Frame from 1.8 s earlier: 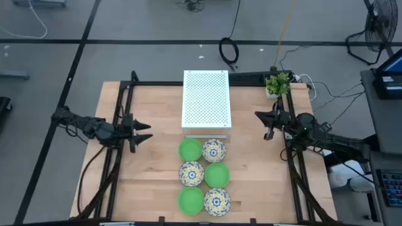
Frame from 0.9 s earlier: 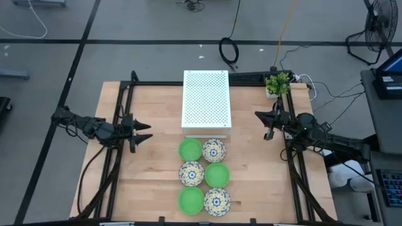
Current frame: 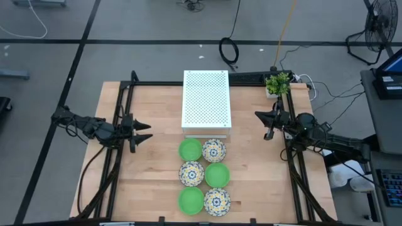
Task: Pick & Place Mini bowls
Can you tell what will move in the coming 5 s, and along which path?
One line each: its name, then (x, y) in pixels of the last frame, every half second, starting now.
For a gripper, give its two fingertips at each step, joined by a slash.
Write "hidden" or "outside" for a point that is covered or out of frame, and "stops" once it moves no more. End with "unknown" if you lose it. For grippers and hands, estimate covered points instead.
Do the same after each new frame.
robot's left gripper: (152, 127)/(153, 135) (152, 127)/(153, 135) (152, 127)/(153, 135) (152, 127)/(153, 135) (152, 127)/(153, 135) (152, 127)/(153, 135) (152, 127)/(153, 135) (150, 120)/(153, 128) (144, 108)/(147, 112) (156, 133)/(153, 139) (177, 149)/(177, 156)

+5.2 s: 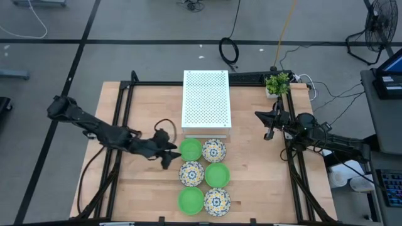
green bowl: (190, 149) (190, 149) (190, 149) (185, 149) (177, 149) (175, 149) (172, 150) (173, 148) (177, 139) (181, 114) (185, 91)
robot's left gripper: (179, 147)/(182, 154) (177, 149)/(183, 152) (174, 143)/(181, 145) (168, 146)/(175, 148) (158, 146)/(166, 149) (160, 147)/(165, 149) (163, 146)/(163, 146) (164, 145)/(164, 145) (168, 138)/(168, 138) (175, 108)/(175, 109) (178, 81)/(178, 81)

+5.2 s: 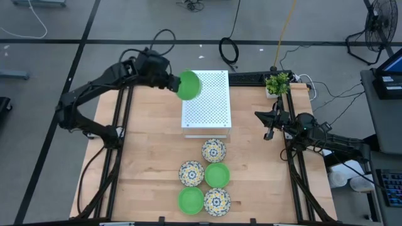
green bowl: (187, 85) (191, 100) (194, 114) stops
robot's left gripper: (180, 81)/(181, 81) (189, 96)/(189, 96) (187, 108)/(188, 109) (184, 108)/(186, 109) (184, 106)/(185, 107) (182, 103)/(184, 104) (199, 140)/(198, 147) (196, 177)/(196, 188) (183, 196)/(185, 203) (180, 197)/(183, 202) (180, 193)/(183, 199)

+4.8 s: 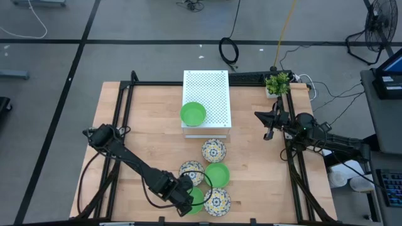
green bowl: (191, 200) (192, 203) (187, 203) (168, 199) (161, 195) (160, 186) stops
robot's left gripper: (181, 194)/(184, 200) (182, 195)/(185, 201) (179, 196)/(181, 202) (150, 185)/(153, 191) (153, 177)/(156, 183) (151, 166)/(155, 171) (145, 169)/(149, 174) (148, 172)/(151, 176) (149, 174)/(153, 179) stops

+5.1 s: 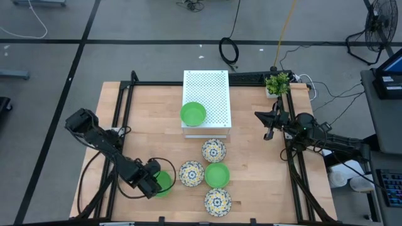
robot's left gripper: (149, 176)/(152, 181) (150, 176)/(154, 181) (151, 176)/(154, 181) (151, 177)/(155, 181) (155, 178)/(155, 178) (157, 179)/(157, 179) (157, 178)/(157, 178) (157, 178)/(157, 178) (157, 177)/(158, 177) (157, 178)/(157, 178) (159, 175)/(160, 176)

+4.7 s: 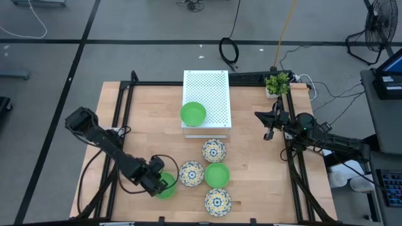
green bowl: (163, 186) (164, 184) (164, 181) (164, 182) (163, 182) (163, 175) (162, 165) (162, 156) (162, 147) (163, 139) (165, 130)
robot's left gripper: (158, 176)/(159, 177) (160, 174)/(161, 175) (161, 172)/(162, 173) (160, 174)/(161, 175) (161, 173)/(161, 174) (162, 166)/(162, 167) (160, 158)/(161, 159) (160, 146)/(161, 147) (161, 135)/(162, 136) (162, 126)/(163, 127) (161, 115)/(162, 117)

